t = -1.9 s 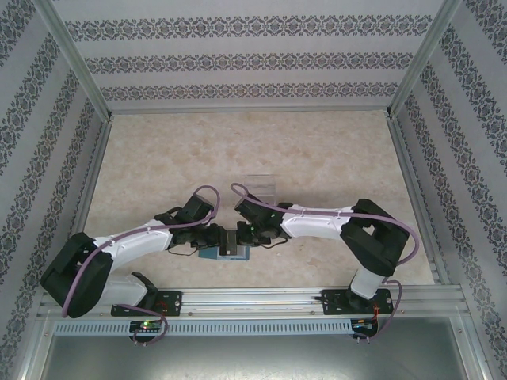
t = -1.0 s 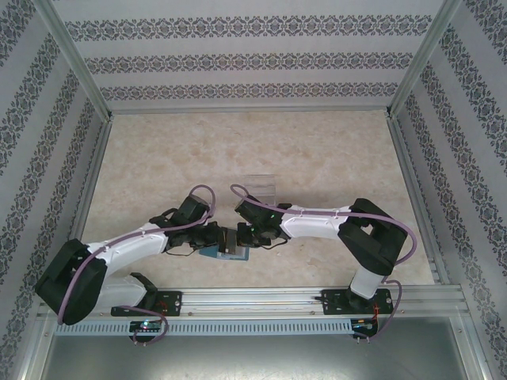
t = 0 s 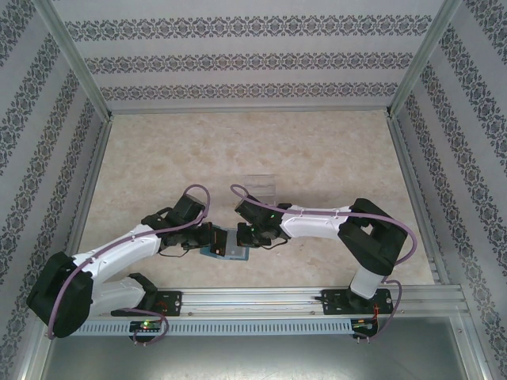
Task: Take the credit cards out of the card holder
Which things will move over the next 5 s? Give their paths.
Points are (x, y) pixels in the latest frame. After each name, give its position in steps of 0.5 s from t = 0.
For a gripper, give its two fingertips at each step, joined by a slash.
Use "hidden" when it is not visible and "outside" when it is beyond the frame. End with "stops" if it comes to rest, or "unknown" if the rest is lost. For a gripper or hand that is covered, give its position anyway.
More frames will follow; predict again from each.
black credit card: (219, 241) (212, 242) (214, 242) (215, 242) (222, 233) (234, 219) (251, 203) (261, 190) stops
robot's left gripper: (212, 240)/(213, 240) (208, 239)/(209, 239) (210, 240)/(212, 240) (216, 241)/(217, 241) (219, 230)/(220, 230) (234, 218)/(235, 218) (251, 202)/(251, 202) (261, 190)/(261, 190) stops
robot's right gripper: (241, 243)/(243, 243) (241, 243)/(243, 243) (242, 244)/(244, 244) (242, 244)/(244, 244) (246, 235)/(248, 235) (282, 220)/(285, 221) (311, 218)/(314, 220) (316, 221)/(320, 223) stops

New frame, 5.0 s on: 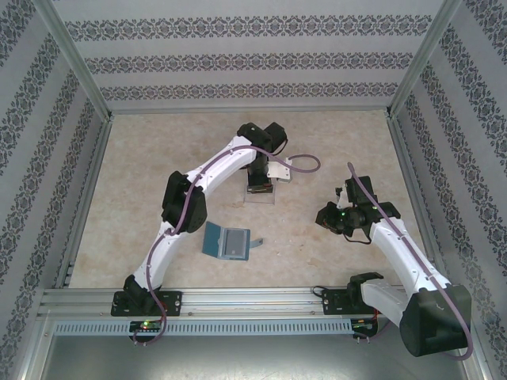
black credit card: (260, 188) (260, 194) (260, 199) stops
robot's left gripper: (260, 187)/(260, 188) (259, 197)/(259, 198) (260, 201)/(260, 201) (260, 193)/(260, 199) (260, 182)/(261, 189) (251, 188)/(255, 194) (232, 199)/(240, 203) (220, 225)/(229, 226) (229, 235)/(236, 233) (237, 240)/(244, 238) (242, 246)/(249, 244)
robot's right gripper: (317, 221)/(321, 223) (317, 221)/(321, 223) (317, 221)/(320, 223) (317, 221)/(321, 223) (317, 220)/(321, 222) (302, 225)/(306, 226) (282, 229)/(286, 230) (256, 232)/(259, 233) (250, 238)/(253, 238) (258, 244)/(261, 244) (258, 246)/(261, 246)

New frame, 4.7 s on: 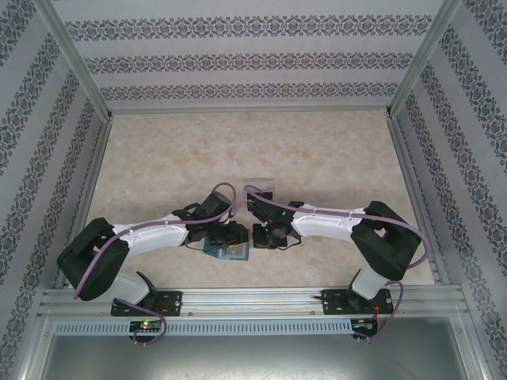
robot's left gripper: (241, 242)/(248, 240) (241, 245)/(249, 244) (228, 245)/(238, 244) (212, 241)/(226, 242) (207, 240)/(214, 241) (204, 247)/(207, 248) (200, 241)/(208, 242) (216, 231)/(224, 231) (230, 238)/(236, 236) stops

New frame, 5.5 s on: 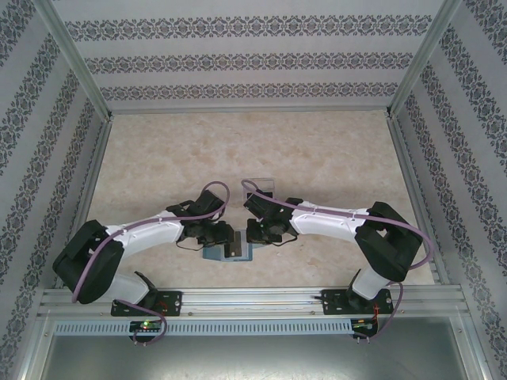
black credit card: (233, 244) (233, 244) (233, 244) (233, 244) (232, 244) (231, 244) (231, 244) (230, 243) (228, 242) (223, 243) (219, 243)
robot's left gripper: (224, 241)/(232, 240) (221, 238)/(229, 236) (221, 241)/(228, 239) (224, 242)/(229, 240) (222, 240)/(225, 239) (218, 243)/(223, 242) (221, 245)/(227, 243) (224, 243)/(227, 242) (220, 241)/(221, 240) (210, 242)/(210, 242) (217, 244)/(220, 243)
robot's right gripper: (251, 239)/(255, 240) (241, 240)/(244, 240) (239, 243)/(243, 244) stops

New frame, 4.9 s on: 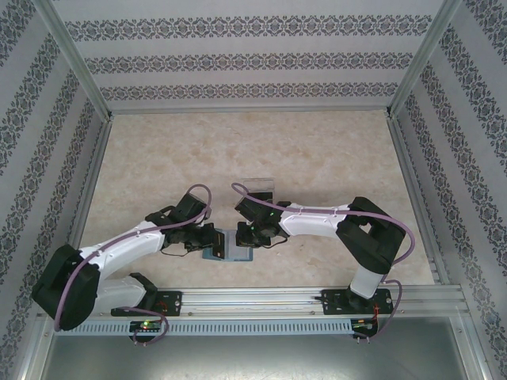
black credit card: (219, 244) (220, 237) (221, 231) (227, 221) (247, 199) (260, 189) (261, 193) (259, 199) stops
robot's left gripper: (215, 243)/(218, 242) (218, 243)/(219, 243) (216, 232)/(217, 232) (226, 222)/(227, 222) (247, 198)/(248, 198) (259, 187)/(259, 188) (260, 190)/(260, 191) (259, 197)/(259, 197) (257, 191)/(257, 195) (259, 191)/(260, 198) (254, 181)/(259, 188)
robot's right gripper: (240, 244)/(243, 244) (240, 244)/(243, 244) (242, 240)/(246, 241) (251, 233)/(255, 233) (278, 225)/(281, 225) (293, 223)/(297, 224) (295, 224)/(299, 226) (295, 225)/(299, 226) (293, 224)/(298, 226) (293, 219)/(299, 224) (296, 215)/(302, 225)

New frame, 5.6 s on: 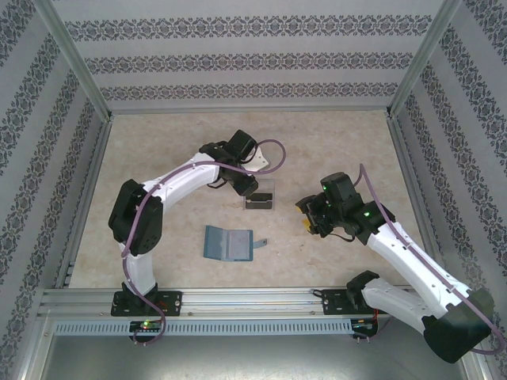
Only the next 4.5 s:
robot's left gripper: (246, 182)/(252, 189) (236, 190)/(244, 196) (233, 221)/(241, 221) (234, 232)/(242, 231) (240, 240)/(248, 239) (246, 243)/(253, 242) (237, 240)/(246, 240) (224, 238)/(235, 239) (215, 238)/(225, 240) (213, 243)/(214, 243)
robot's right gripper: (298, 209)/(303, 220) (291, 218)/(299, 225) (269, 225)/(277, 229) (263, 229)/(271, 232) (255, 229)/(263, 232) (256, 229)/(261, 232) (256, 230)/(261, 232) (248, 235)/(255, 237) (246, 237)/(252, 239) (249, 241)/(255, 243)

